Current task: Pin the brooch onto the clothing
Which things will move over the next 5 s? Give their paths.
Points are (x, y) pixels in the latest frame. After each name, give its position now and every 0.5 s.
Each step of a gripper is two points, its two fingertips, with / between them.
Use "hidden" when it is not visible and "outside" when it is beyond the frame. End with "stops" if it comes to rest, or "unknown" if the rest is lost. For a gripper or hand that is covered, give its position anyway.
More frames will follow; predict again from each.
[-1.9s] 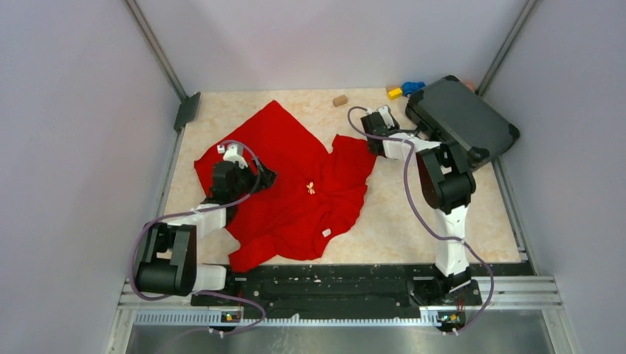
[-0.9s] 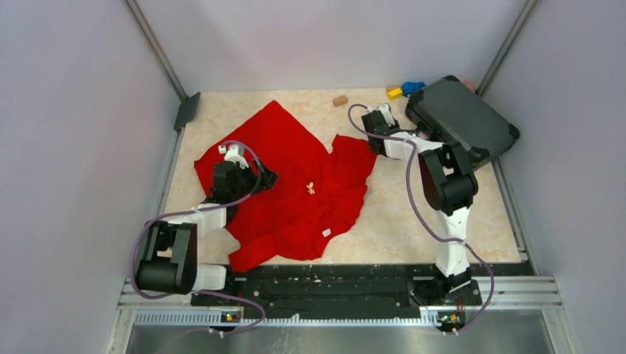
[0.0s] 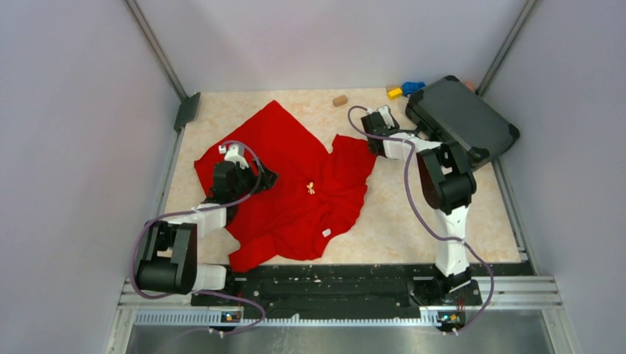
round silver brooch: hidden hidden hidden hidden (361, 161) (328, 172) (314, 173) (312, 177) stops
robot's left gripper: (262, 179)/(277, 175) (262, 179)/(277, 175) (263, 179)/(278, 175) (265, 179)/(279, 175) (298, 180)/(310, 183) (309, 187)/(314, 191) (310, 182)/(311, 185) stops
robot's right gripper: (399, 149)/(402, 148) (401, 150)/(403, 149) (406, 149)/(406, 149) (405, 142)/(405, 142) (368, 155)/(368, 155) (329, 171)/(329, 171) (320, 168)/(320, 168) (319, 173)/(319, 173) (317, 174)/(318, 172) (313, 179)/(315, 176) (312, 178)/(313, 177)

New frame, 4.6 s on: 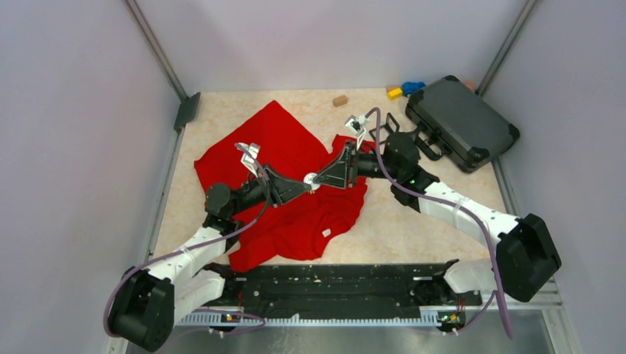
round silver brooch: (311, 180) (310, 180) (310, 180) (309, 186) (298, 189) (297, 192) (300, 191) (301, 191) (306, 195) stops
robot's left gripper: (310, 185)/(310, 185) (310, 185)/(310, 185) (309, 185)/(309, 185) (308, 191)/(308, 191) (294, 193)/(294, 193) (297, 198)/(297, 198) (301, 195)/(301, 195) (302, 195)/(302, 195) (306, 200)/(306, 200) stops
robot's right gripper: (313, 179)/(314, 177) (311, 177)/(312, 176) (310, 177)/(311, 175) (313, 177)/(319, 169) (318, 184)/(330, 177) (322, 202)/(332, 197) (317, 194)/(325, 189) (320, 193)/(323, 192) stops

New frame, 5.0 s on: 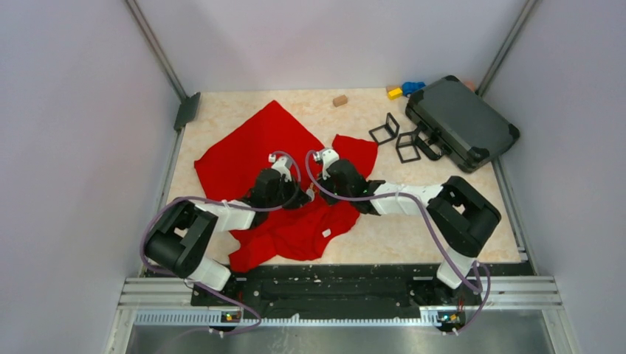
robot's right gripper: (320, 193)/(320, 193) (317, 196)/(317, 196) (316, 198)/(316, 198) (317, 202)/(317, 202) (318, 203)/(318, 203) (319, 202)/(323, 200) (331, 199)/(339, 193) (324, 203)/(330, 198) (321, 200)/(322, 199) (319, 202)/(320, 202) (317, 202)/(317, 202)

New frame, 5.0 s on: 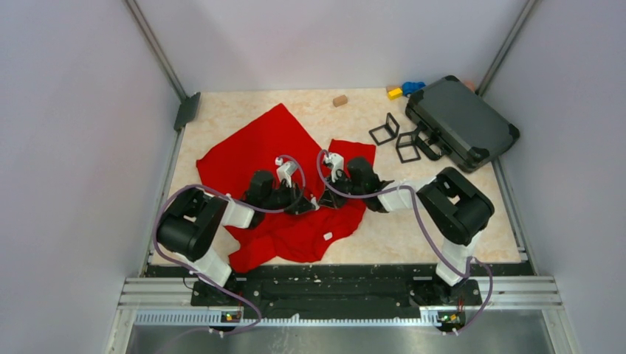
round silver brooch: (314, 202) (314, 202) (312, 200) (311, 200) (310, 199) (310, 200) (310, 201) (310, 200) (311, 200) (317, 197) (328, 190)
robot's left gripper: (316, 207)/(316, 207) (315, 206)/(315, 206) (314, 204)/(314, 204) (314, 204)/(314, 204) (312, 204)/(312, 204) (308, 206)/(312, 206) (280, 193)/(299, 192) (255, 203)/(271, 191) (249, 204)/(258, 192) (243, 205)/(248, 196) (237, 206)/(240, 198)
robot's right gripper: (317, 202)/(317, 202) (316, 202)/(316, 202) (314, 199)/(314, 199) (313, 197)/(313, 197) (313, 195)/(313, 195) (314, 188)/(317, 186) (343, 171)/(355, 166) (360, 171)/(373, 168) (363, 163)/(375, 161) (369, 157)/(369, 157) (381, 154)/(381, 154)

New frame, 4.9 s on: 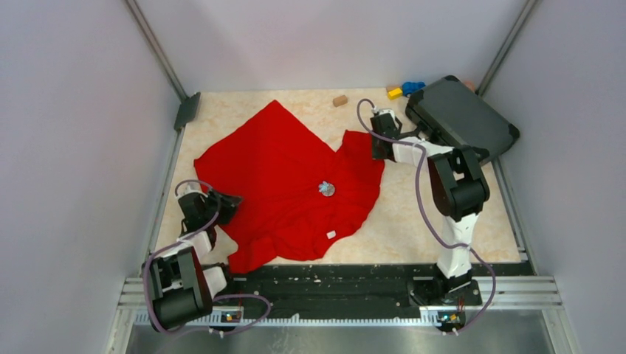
robot's left gripper: (237, 206)/(241, 198) (232, 208)/(238, 198) (246, 162)/(258, 154) (269, 127)/(280, 120) (270, 128)/(279, 120) (269, 123)/(278, 115) (265, 121)/(273, 112) (264, 119)/(277, 107) (250, 116)/(270, 106) (207, 151)/(233, 138) (195, 171)/(226, 164)
robot's right gripper: (380, 154)/(380, 154) (377, 155)/(382, 154) (361, 151)/(375, 149) (361, 193)/(375, 192) (357, 214)/(371, 213) (360, 217)/(363, 217) (363, 220)/(363, 220) (358, 219)/(373, 218) (375, 182)/(395, 183) (418, 167)/(442, 172) (431, 162)/(458, 166)

